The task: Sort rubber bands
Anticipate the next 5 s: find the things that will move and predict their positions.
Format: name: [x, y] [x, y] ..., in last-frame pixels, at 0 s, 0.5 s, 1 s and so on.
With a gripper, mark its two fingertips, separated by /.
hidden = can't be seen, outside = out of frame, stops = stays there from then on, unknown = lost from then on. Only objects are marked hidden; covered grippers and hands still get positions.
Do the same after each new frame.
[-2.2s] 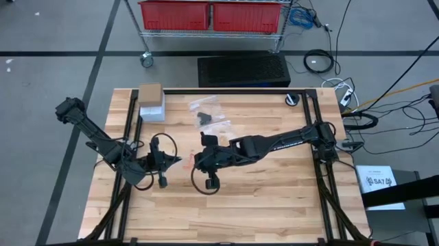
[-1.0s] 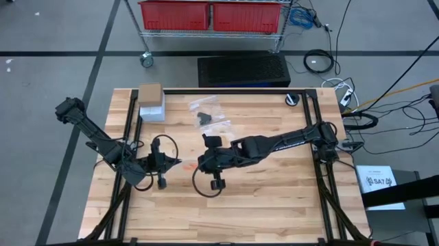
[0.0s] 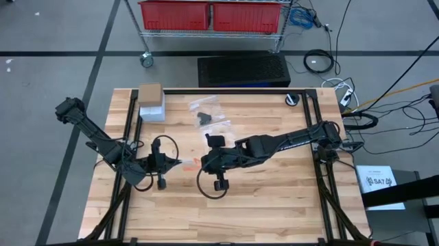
robot's right gripper: [203, 166]/[203, 166] [203, 167]/[203, 167] [204, 166]/[204, 166] [204, 165]/[204, 165] [206, 163]/[206, 163] [208, 166]/[208, 166] [211, 164]/[211, 164] [202, 165]/[202, 165] [197, 169]/[197, 169] [194, 167]/[194, 166] [193, 167]/[195, 160]

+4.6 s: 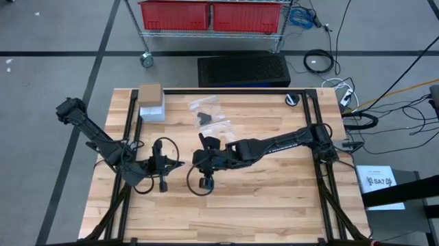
clear bag of orange rubber bands: [198, 166] [198, 166] [199, 167] [200, 168] [201, 168] [201, 168] [197, 170] [205, 174] [219, 177] hidden hidden
robot's left gripper: [184, 163]/[184, 163] [184, 163]/[184, 163] [184, 163]/[184, 163] [184, 164]/[184, 164] [184, 164]/[184, 164] [184, 164]/[184, 164] [185, 164]/[185, 164] [187, 166]/[187, 166] [185, 155]/[187, 162] [183, 150]/[186, 158] [182, 150]/[185, 158]
robot's right gripper: [194, 165]/[194, 164] [193, 167]/[195, 159] [224, 164]/[226, 154] [230, 174]/[230, 171] [220, 169]/[220, 168] [215, 173]/[217, 165] [208, 172]/[208, 171] [207, 173]/[207, 173] [235, 174]/[235, 174] [257, 163]/[257, 163] [222, 191]/[224, 182]

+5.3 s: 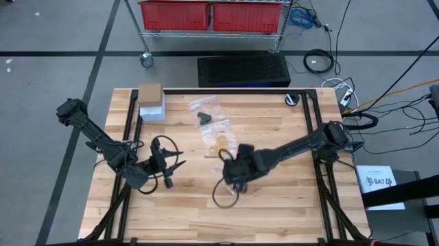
clear bag of orange rubber bands: [228, 179] [228, 178] [203, 180] [190, 183] [190, 184] [191, 184] [207, 180] [210, 178] [209, 175] stops
robot's left gripper: [183, 153]/[186, 161] [184, 154]/[186, 162] [184, 154]/[186, 162] [184, 153]/[186, 162] [184, 154]/[186, 162] [183, 151]/[186, 159] [183, 154]/[185, 163] [186, 170]/[186, 180] [193, 167]/[192, 176] [196, 168]/[196, 172] [196, 172]/[196, 172]
robot's right gripper: [235, 173]/[236, 163] [258, 168]/[258, 168] [232, 191]/[232, 191] [212, 179]/[212, 178] [195, 171]/[198, 163] [195, 171]/[195, 170] [211, 173]/[211, 173] [216, 170]/[216, 170] [215, 167]/[215, 167] [215, 167]/[215, 167] [210, 171]/[210, 168]

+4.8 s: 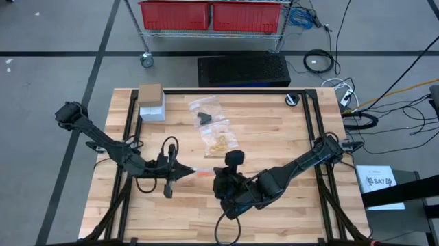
clear bag of orange rubber bands: [209, 173] [209, 172] [208, 172] [208, 172] [206, 172] [205, 172] [205, 172] [205, 172] [202, 173] [196, 174] [195, 174]
robot's left gripper: [196, 171]/[196, 171] [196, 172]/[196, 172] [196, 172]/[196, 172] [196, 171]/[196, 171] [196, 169]/[196, 169] [195, 168]/[195, 168] [195, 168]/[195, 168] [195, 168]/[195, 168] [197, 162]/[197, 167] [189, 153]/[190, 159] [186, 162]/[186, 162]
robot's right gripper: [215, 168]/[215, 167] [199, 179]/[200, 171] [195, 170]/[196, 162] [195, 171]/[196, 167] [198, 170]/[198, 170] [212, 175]/[212, 174] [225, 174]/[226, 174] [233, 174]/[233, 173] [236, 175]/[237, 166] [215, 174]/[215, 171] [223, 137]/[223, 137]

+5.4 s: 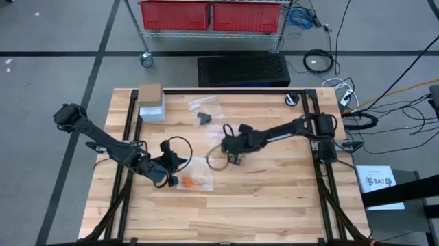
clear bag of orange rubber bands: [195, 174] [200, 180] [200, 180] [189, 171] [187, 169] [186, 166] stops
clear bag of tan rubber bands: [225, 141] [243, 163] [243, 163] [243, 163] [243, 163] [246, 164] [246, 164] [239, 163] [224, 163] stops
robot's left gripper: [187, 160]/[187, 160] [188, 166]/[188, 166] [194, 165]/[194, 165] [179, 158]/[179, 158] [183, 158]/[183, 158] [180, 155]/[180, 155] [179, 152]/[179, 152] [185, 159]/[185, 159] stops
robot's right gripper: [237, 146]/[237, 146] [254, 166]/[254, 166] [249, 167]/[249, 167] [252, 167]/[252, 167] [234, 166]/[234, 166] [223, 162]/[223, 162] [234, 157]/[234, 157] [225, 163]/[225, 163] [213, 151]/[214, 150] [223, 126]/[225, 118] [223, 121]/[225, 115]

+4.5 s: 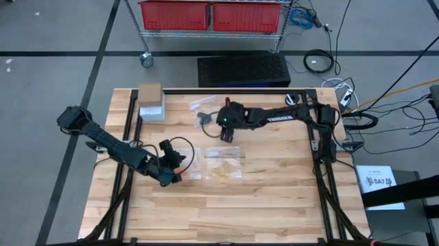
clear bag of black rubber bands: [207, 112] [207, 112] [206, 112] [206, 112] [206, 112] [207, 112] [224, 116] [241, 127] [257, 139] [271, 150] [276, 154]
robot's right gripper: [223, 126]/[225, 118] [223, 121]/[225, 115] [227, 116]/[227, 116] [225, 119]/[225, 114] [223, 117]/[223, 113] [225, 118]/[225, 117] [238, 121]/[238, 121] [265, 134]/[265, 134] [277, 145]/[277, 145] [287, 163]/[287, 163] [282, 174]/[283, 171]

